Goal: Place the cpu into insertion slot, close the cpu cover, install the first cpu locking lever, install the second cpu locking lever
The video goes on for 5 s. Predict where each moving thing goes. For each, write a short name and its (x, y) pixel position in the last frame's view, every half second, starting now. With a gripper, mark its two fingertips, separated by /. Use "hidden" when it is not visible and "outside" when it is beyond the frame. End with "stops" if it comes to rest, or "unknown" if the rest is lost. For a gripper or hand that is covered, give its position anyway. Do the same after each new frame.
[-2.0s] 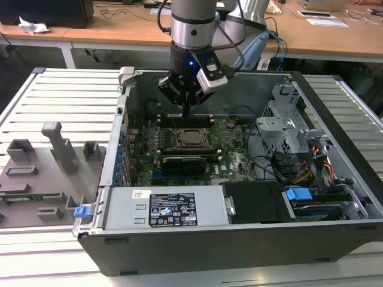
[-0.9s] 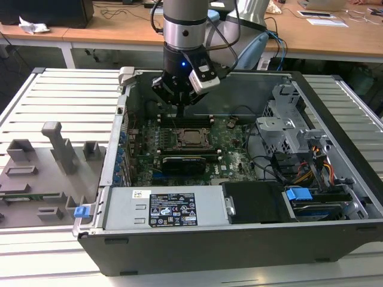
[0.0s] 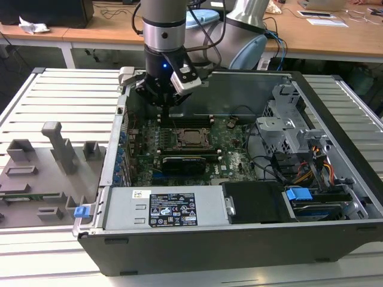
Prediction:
metal cpu locking lever: (174, 122) (174, 122) (174, 122) (174, 122) (174, 122) (174, 122) (175, 122) (177, 121) (183, 122) (190, 123) (190, 123)
gripper: (166, 118)/(166, 118) (165, 120)/(164, 120) (165, 119)/(164, 119) (165, 120)/(164, 120) (165, 120)/(164, 120) (165, 116)/(164, 116) (167, 115)/(167, 115) (173, 115)/(173, 115) (175, 115)/(175, 115) stops

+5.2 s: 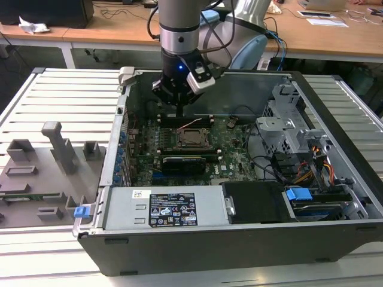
gripper: (179, 116)/(179, 116) (184, 116)/(183, 116) (184, 117)/(184, 117) (187, 119)/(187, 119) (188, 120)/(187, 120) (188, 121)/(187, 121) stops

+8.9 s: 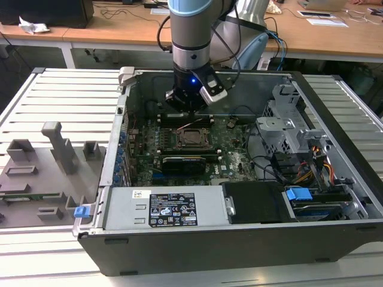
gripper: (191, 121)/(191, 121) (192, 121)/(192, 121) (193, 121)/(193, 121) (194, 121)/(194, 121) (195, 121)/(195, 121) (197, 122)/(196, 122) (198, 124)/(197, 124) (198, 125)/(197, 125) (198, 127)/(198, 127) stops

